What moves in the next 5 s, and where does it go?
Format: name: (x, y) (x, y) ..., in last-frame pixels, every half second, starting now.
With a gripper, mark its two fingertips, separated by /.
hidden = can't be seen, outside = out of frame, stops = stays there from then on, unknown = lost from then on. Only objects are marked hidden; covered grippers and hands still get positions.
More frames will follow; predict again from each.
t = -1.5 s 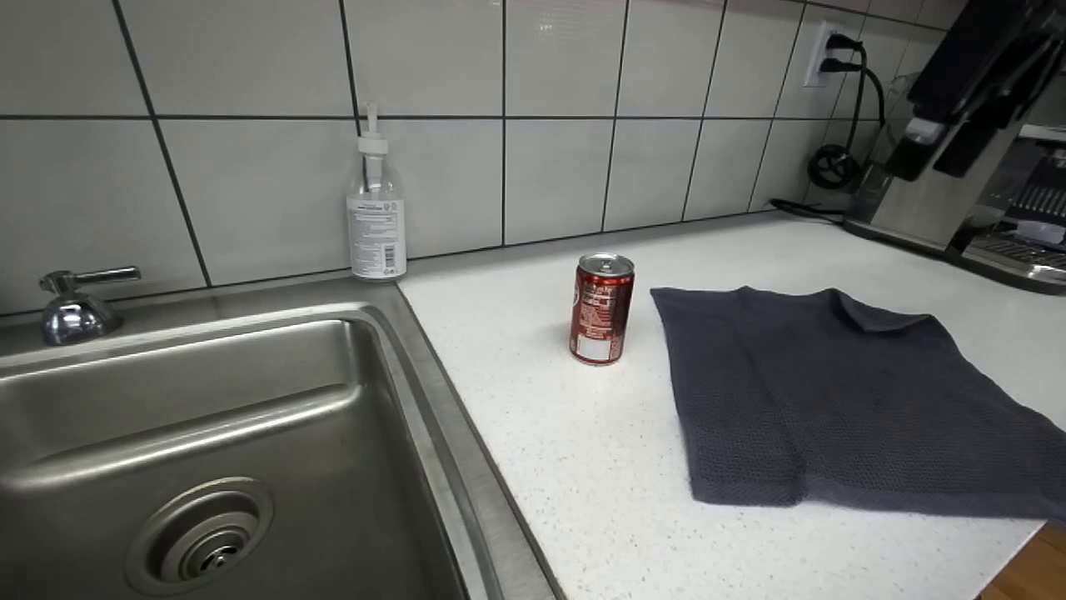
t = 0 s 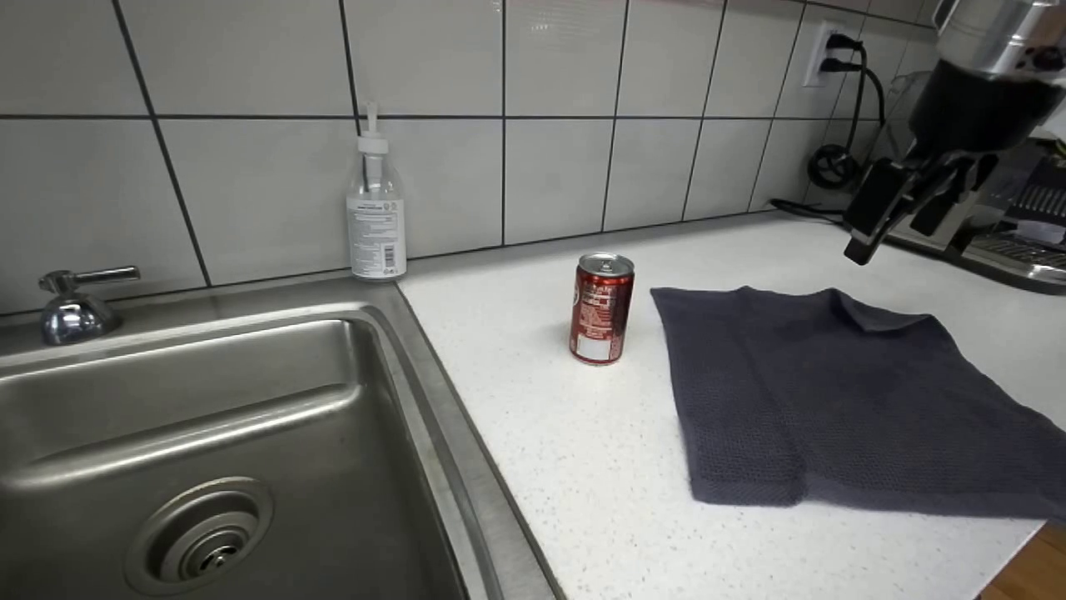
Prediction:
gripper: (915, 230)/(858, 260) (924, 249)/(865, 284) (916, 272)/(857, 309) (891, 284)/(834, 321) (881, 288)/(825, 325) (907, 289)/(850, 328) (917, 290)/(860, 330) (905, 301)/(867, 328) (886, 316)/(882, 318) (886, 314)/(884, 315) (889, 288)/(887, 289)

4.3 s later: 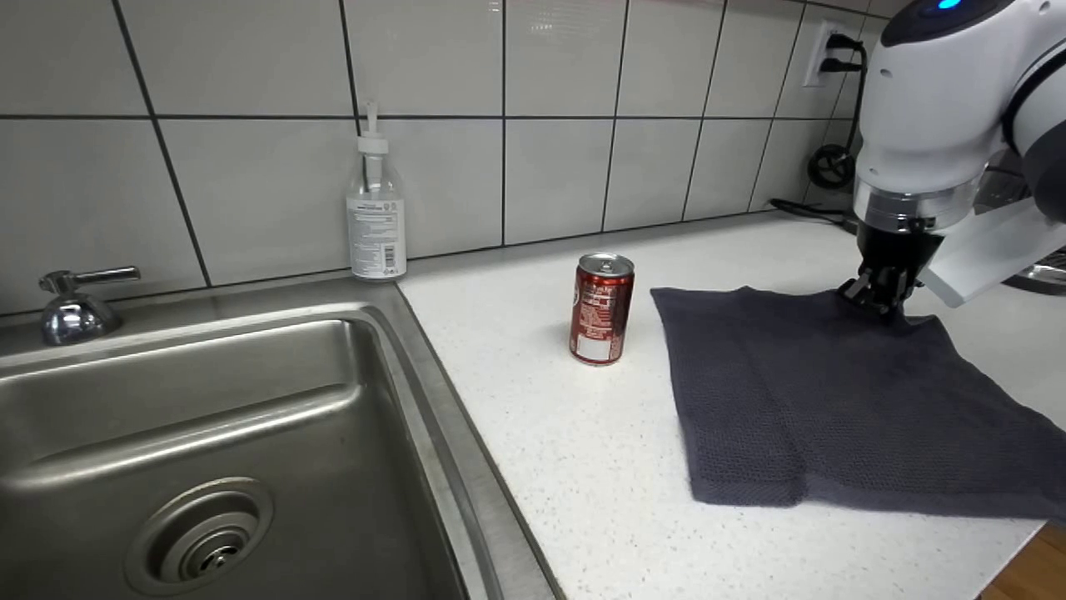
dark grey towel: (841, 405) (843, 403) (846, 397) (851, 389) (855, 382) (851, 383) (844, 387) (838, 388) (834, 396) (832, 402) (831, 406)
gripper: (885, 316)/(883, 317) (888, 298)/(885, 299) (894, 274)/(891, 275) (901, 254)/(899, 255) (895, 236)/(892, 237) (872, 234)/(870, 235) (848, 238)/(846, 239) (835, 241)/(833, 242) (838, 268)/(836, 269) (836, 291)/(834, 292) (835, 301)/(833, 303)

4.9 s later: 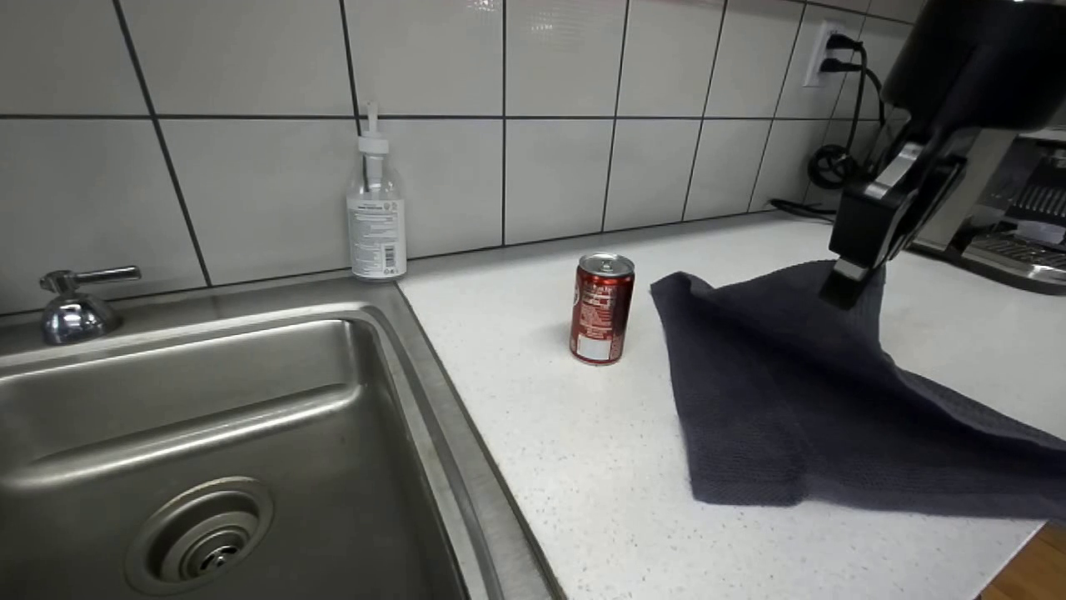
dark grey towel: (831, 405) (830, 411) (828, 417) (824, 422) (822, 423) (820, 424) (819, 427) (818, 428) stops
gripper: (835, 299)/(833, 301) (833, 321)/(831, 323) (824, 346)/(822, 348) (810, 374)/(808, 376) (788, 390)/(785, 392) (764, 406)/(762, 408) (731, 426)/(728, 428) (729, 438)/(727, 440) (726, 427)/(713, 438) (737, 395)/(686, 436) (751, 339)/(681, 384)

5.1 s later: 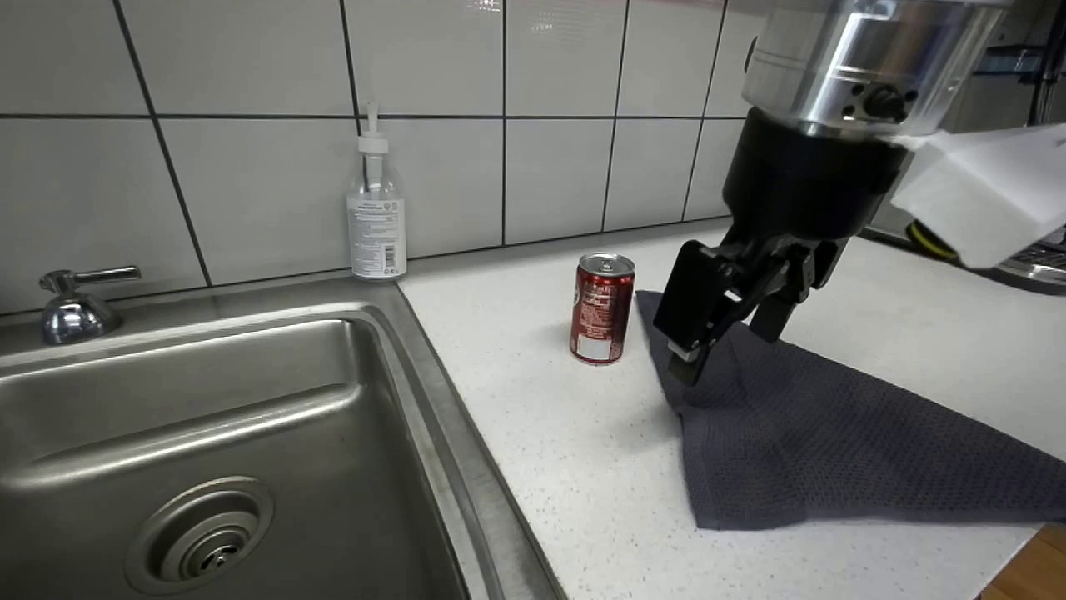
gripper: (754, 334)/(684, 377) (769, 301)/(707, 335) (778, 283)/(735, 312) (776, 287)/(733, 318) (776, 288)/(733, 318) (785, 293)/(741, 321) (816, 291)/(767, 311) (802, 288)/(746, 301) (763, 278)/(705, 287) (720, 281)/(662, 288) (699, 288)/(641, 293)

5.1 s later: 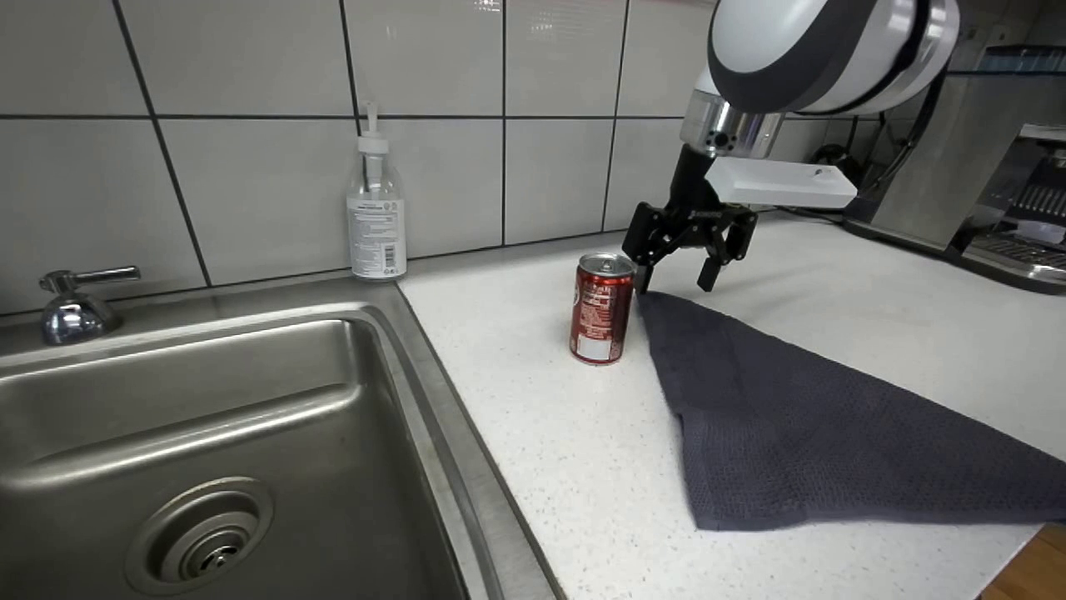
gripper: (699, 288)/(641, 293) (702, 292)/(644, 297) (704, 293)/(646, 298) (705, 297)/(647, 302) (698, 297)/(641, 302) (687, 296)/(630, 302) (681, 297)/(625, 302) (664, 302)/(639, 305) (653, 303)/(652, 304) (652, 292)/(650, 292) (655, 273)/(653, 273)

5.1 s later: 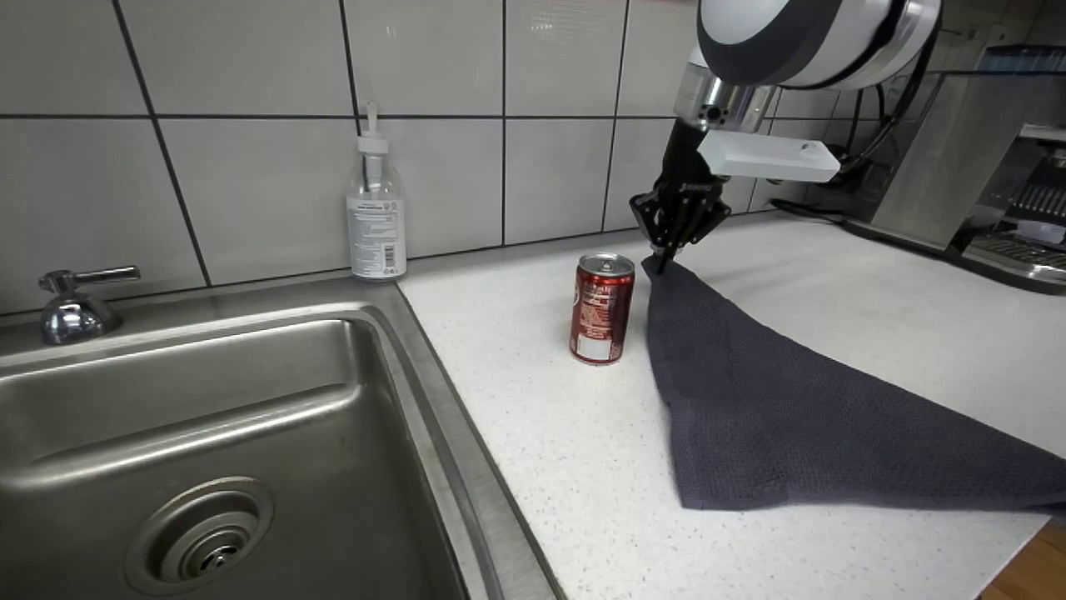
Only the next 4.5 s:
dark grey towel: (805, 420) (805, 418) (805, 416) (805, 415) (808, 415) (811, 414) (813, 414) (818, 415) (823, 417) (826, 418)
gripper: (658, 271)/(656, 271) (673, 265)/(672, 265) (690, 251)/(689, 251) (706, 247)/(705, 247) (733, 251)/(732, 251) (749, 251)/(748, 251) (760, 241)/(759, 241) (776, 242)/(775, 242) (809, 251)/(808, 252) (839, 250)/(839, 250)

